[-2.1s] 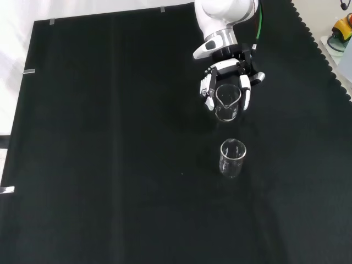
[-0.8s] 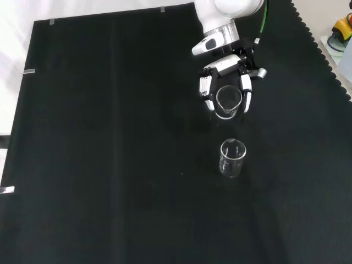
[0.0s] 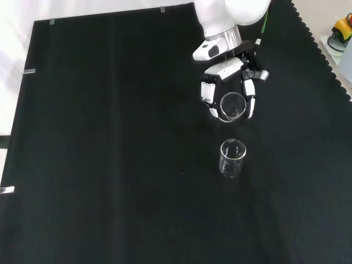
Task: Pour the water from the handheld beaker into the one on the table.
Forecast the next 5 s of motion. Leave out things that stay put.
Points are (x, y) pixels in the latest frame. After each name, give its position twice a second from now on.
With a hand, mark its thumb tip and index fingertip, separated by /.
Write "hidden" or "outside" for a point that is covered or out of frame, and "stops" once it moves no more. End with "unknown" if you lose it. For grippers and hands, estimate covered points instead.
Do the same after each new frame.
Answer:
clear glass beaker: (232, 107) (237, 113) (240, 117) (239, 119) (238, 120) (237, 122) (236, 122) (235, 121) (236, 121) (237, 123) (239, 124)
five-fingered robot hand: (249, 117)/(217, 117) (254, 123)/(222, 124) (256, 126)/(225, 128) (255, 128)/(223, 130) (253, 129)/(222, 131) (253, 130)/(221, 133) (252, 130)/(220, 133) (250, 129)/(219, 132) (250, 129)/(219, 133) (251, 131)/(220, 135) (252, 132)/(221, 136)

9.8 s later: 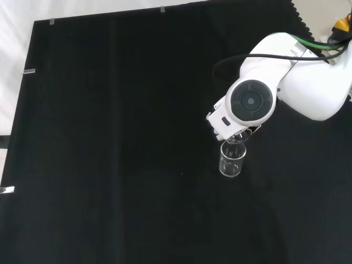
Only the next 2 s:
five-fingered robot hand: (252, 133)/(220, 140) (252, 133)/(220, 140) (252, 132)/(220, 139) (251, 130)/(219, 135) (251, 128)/(218, 133)

